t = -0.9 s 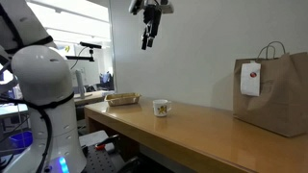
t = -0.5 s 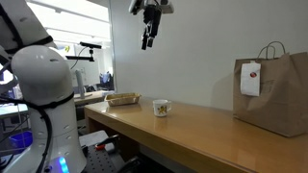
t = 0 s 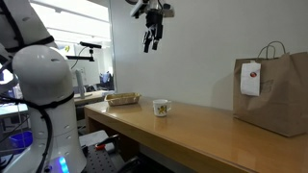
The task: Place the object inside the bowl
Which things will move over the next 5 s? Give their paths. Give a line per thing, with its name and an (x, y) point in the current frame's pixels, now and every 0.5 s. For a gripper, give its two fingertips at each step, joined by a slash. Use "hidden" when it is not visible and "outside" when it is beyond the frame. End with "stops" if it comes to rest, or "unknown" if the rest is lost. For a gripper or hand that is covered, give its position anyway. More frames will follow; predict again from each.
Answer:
gripper: (155, 51)/(146, 53) (165, 69)/(152, 70) (163, 79)/(149, 79) (160, 84)/(147, 84) (160, 87)/(146, 87) (159, 88)/(146, 88) (157, 92)/(145, 92) (159, 102)/(147, 103) (160, 106)/(150, 107) (159, 107)/(155, 108) (158, 107)/(156, 107)

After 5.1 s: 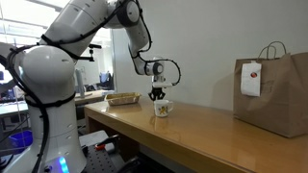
black marker: hidden (155, 94) (156, 90) (156, 89) (155, 89) (155, 89) (158, 95) (160, 101) (161, 106) stops
gripper: (158, 105)/(155, 105) (154, 93)/(152, 93) (155, 87)/(153, 87) (153, 80)/(151, 81) (154, 80)/(151, 81) (154, 82)/(151, 83) (158, 89)/(155, 90) (162, 90)/(157, 92) (167, 87)/(157, 89) (164, 84)/(153, 84) (166, 85)/(153, 84)

